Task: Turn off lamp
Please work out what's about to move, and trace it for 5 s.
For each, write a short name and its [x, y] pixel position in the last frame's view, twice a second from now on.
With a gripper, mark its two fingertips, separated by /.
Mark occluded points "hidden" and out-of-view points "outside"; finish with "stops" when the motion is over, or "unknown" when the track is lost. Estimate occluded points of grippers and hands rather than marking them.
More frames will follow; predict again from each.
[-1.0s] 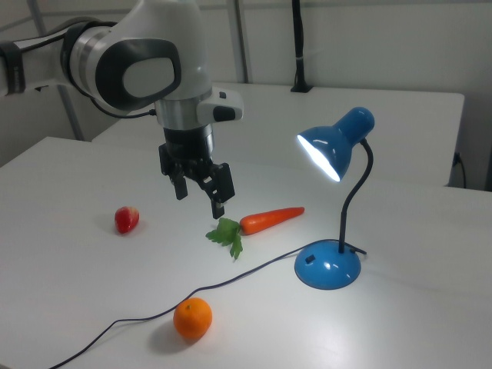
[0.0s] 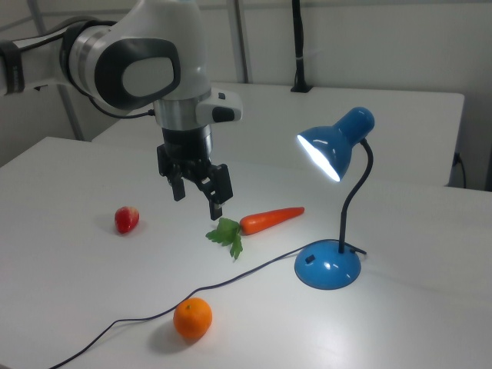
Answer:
gripper: [216, 217]/[183, 200] [207, 220]/[193, 212] [224, 228]/[223, 228] [255, 243]/[255, 242] [290, 257]/[290, 257] [308, 257]/[308, 256] [317, 256]/[317, 256] [312, 254]/[312, 253] [310, 257]/[309, 256] [307, 259]/[307, 259] [301, 264]/[301, 264]

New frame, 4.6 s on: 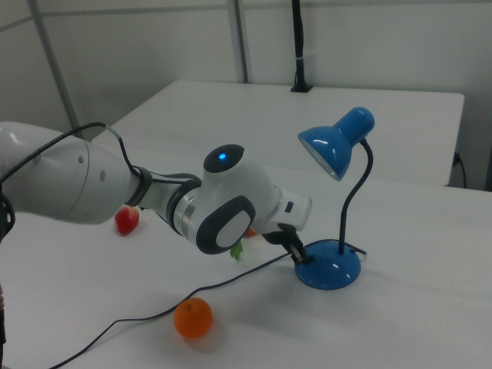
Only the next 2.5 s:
gripper: [307, 259]/[306, 259] [299, 264]/[299, 264] [253, 249]/[253, 248] [198, 237]/[178, 226] [187, 224]/[152, 210] [198, 219]/[162, 206]

